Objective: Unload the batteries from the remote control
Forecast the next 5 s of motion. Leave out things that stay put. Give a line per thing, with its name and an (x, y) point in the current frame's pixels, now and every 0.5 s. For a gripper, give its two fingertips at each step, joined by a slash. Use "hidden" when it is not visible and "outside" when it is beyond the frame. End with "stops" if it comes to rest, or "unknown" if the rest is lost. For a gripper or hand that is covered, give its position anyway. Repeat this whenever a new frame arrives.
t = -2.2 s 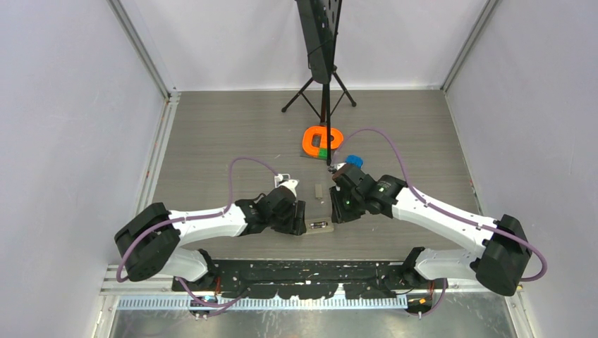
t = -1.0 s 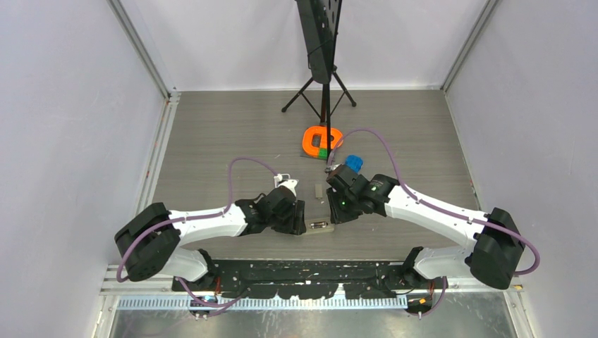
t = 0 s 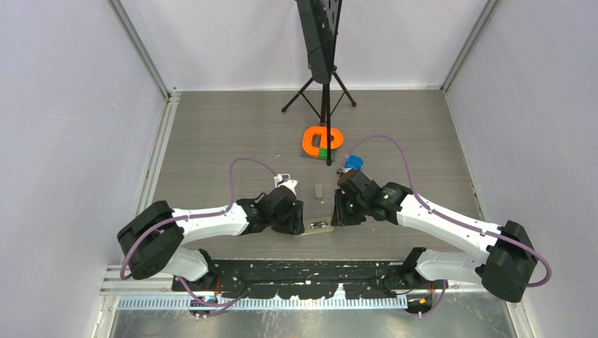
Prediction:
small black battery: (319, 224) (319, 223) (327, 254) (325, 257) (327, 257) (328, 258) (328, 258) (324, 256) (316, 254) stops
robot's right gripper: (332, 224)/(336, 224) (333, 223)/(337, 223) (324, 218)/(328, 218) (336, 220)/(340, 220) (349, 246)/(353, 246) (349, 256)/(353, 256) (344, 258)/(348, 258) (338, 260)/(342, 260) (326, 255)/(329, 256) (324, 252)/(328, 252) (327, 246)/(331, 246)

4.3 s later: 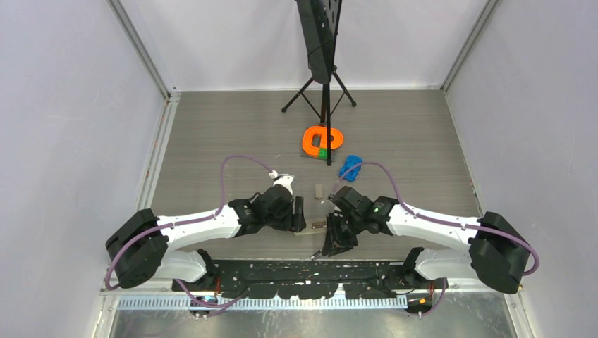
robot's left gripper: (288, 221)/(305, 224) (288, 221)/(305, 224) (288, 222)/(306, 225) (293, 233)/(309, 238) (299, 234)/(316, 237) (295, 218)/(319, 218) (296, 222)/(320, 216) (301, 222)/(321, 212) (305, 219)/(317, 213) (306, 216)/(317, 210) (306, 214)/(317, 209)
robot's right gripper: (324, 253)/(328, 254) (327, 247)/(331, 247) (335, 230)/(339, 229) (343, 215)/(347, 214) (337, 220)/(341, 220) (338, 223)/(342, 223) (342, 223)/(346, 222) (341, 226)/(345, 225) (338, 229)/(341, 228) (334, 227)/(338, 227) (331, 233)/(334, 233)

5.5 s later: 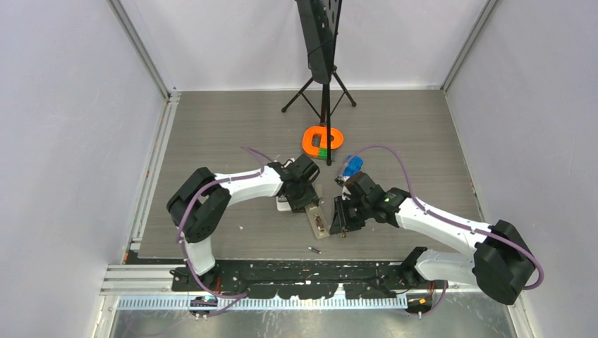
small black battery: (319, 222) (317, 221) (315, 219) (313, 218) (312, 216) (310, 215) (306, 214) (302, 212) stops
thin screwdriver: (338, 221) (335, 222) (333, 222) (331, 220) (329, 219) (329, 219) (331, 217) (334, 215) (342, 209) (350, 208) (355, 208)
robot's left gripper: (305, 209)/(315, 204) (304, 207)/(315, 202) (303, 204)/(314, 200) (304, 203)/(315, 200) (303, 200)/(314, 197) (303, 200)/(314, 197) (304, 198)/(315, 196) (298, 197)/(318, 194) (285, 202)/(309, 199) (287, 197)/(311, 195) (276, 196)/(301, 194)
robot's right gripper: (332, 232)/(335, 231) (330, 234)/(333, 233) (327, 233)/(330, 233) (325, 232)/(328, 232) (321, 231)/(324, 230) (320, 230)/(323, 230) (321, 230)/(324, 229) (326, 221)/(329, 221) (342, 214)/(346, 214) (353, 210)/(357, 211) (355, 213)/(359, 213)

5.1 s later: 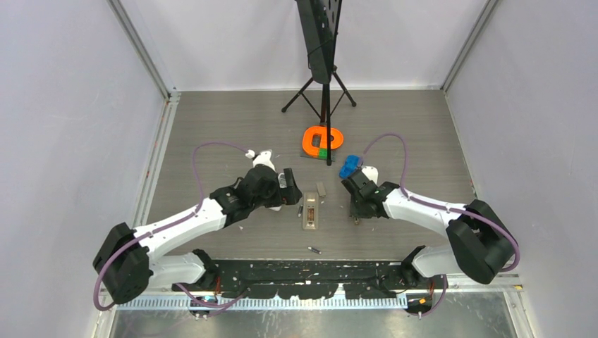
small black battery: (315, 249) (315, 249) hidden hidden (320, 246) hidden (335, 231) stops
robot's left gripper: (275, 195)/(300, 193) (267, 196)/(293, 193) (253, 196)/(279, 191) (245, 197)/(271, 189) (249, 203)/(276, 198) (252, 201)/(278, 198) (256, 200)/(283, 199) stops
robot's right gripper: (355, 213)/(359, 213) (347, 208)/(363, 210) (303, 258)/(318, 253) (296, 263)/(311, 257) (303, 240)/(318, 236) (299, 254)/(310, 250) (320, 234)/(330, 232) (306, 232)/(314, 230) (295, 228)/(304, 227) (312, 208)/(320, 209) (310, 206)/(319, 207)

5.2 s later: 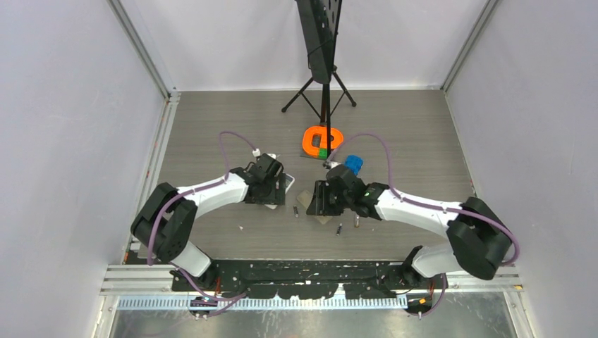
white remote control: (279, 191) (278, 191) (278, 190) (278, 191) (280, 192) (295, 183) (308, 184) (310, 181) stops
robot's left gripper: (259, 201)/(281, 202) (260, 198)/(283, 200) (270, 185)/(290, 191) (274, 185)/(288, 189) (274, 184)/(288, 187) (292, 179)/(304, 178) (307, 177)/(315, 177) (312, 173)/(318, 174) (312, 173)/(318, 173) (308, 175)/(315, 175) (303, 174)/(311, 172)
robot's right gripper: (308, 212)/(317, 212) (306, 217)/(316, 217) (318, 200)/(328, 201) (316, 199)/(327, 201) (311, 202)/(324, 207) (301, 194)/(310, 197) (299, 192)/(306, 195) (298, 189)/(300, 192) (298, 189)/(301, 191) (305, 194)/(312, 193) (313, 201)/(314, 200)

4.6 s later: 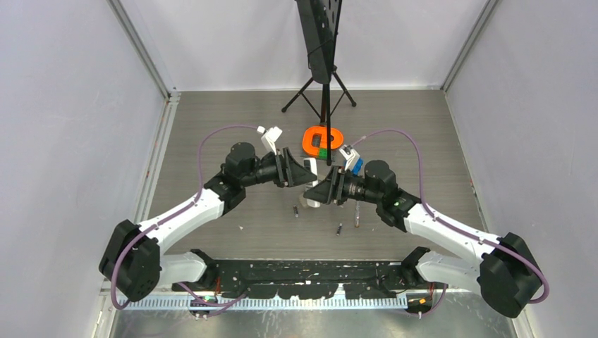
robot's left gripper: (308, 175)/(315, 175) (304, 173)/(310, 172) (295, 174)/(308, 170) (297, 178)/(310, 165) (304, 187)/(315, 174) (312, 186)/(313, 184) (311, 189)/(314, 186) (300, 189)/(303, 188) (294, 181)/(296, 180) (299, 183)/(300, 182) (299, 182)/(300, 182)
robot's right gripper: (305, 194)/(312, 193) (313, 203)/(315, 202) (321, 207)/(325, 206) (324, 208)/(328, 205) (326, 200)/(329, 197) (332, 197)/(335, 193) (321, 204)/(334, 194) (324, 190)/(344, 187) (322, 182)/(332, 190) (319, 180)/(323, 184) (324, 181)/(326, 184)

